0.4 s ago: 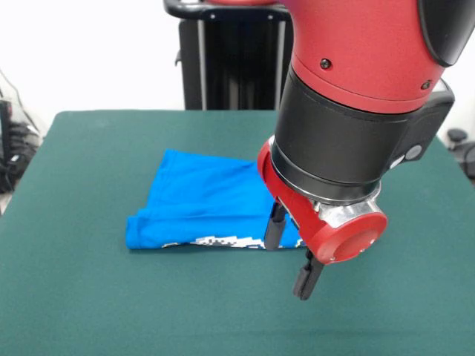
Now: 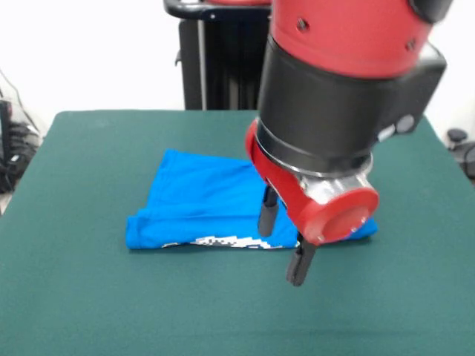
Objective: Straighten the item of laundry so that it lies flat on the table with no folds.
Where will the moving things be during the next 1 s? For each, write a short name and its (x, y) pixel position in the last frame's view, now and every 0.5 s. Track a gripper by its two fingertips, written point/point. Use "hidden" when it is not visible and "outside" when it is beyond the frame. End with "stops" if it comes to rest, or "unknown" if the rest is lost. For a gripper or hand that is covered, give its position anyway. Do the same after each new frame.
gripper: (287, 277)/(266, 241) (268, 247)/(247, 210) (269, 241)/(248, 204)

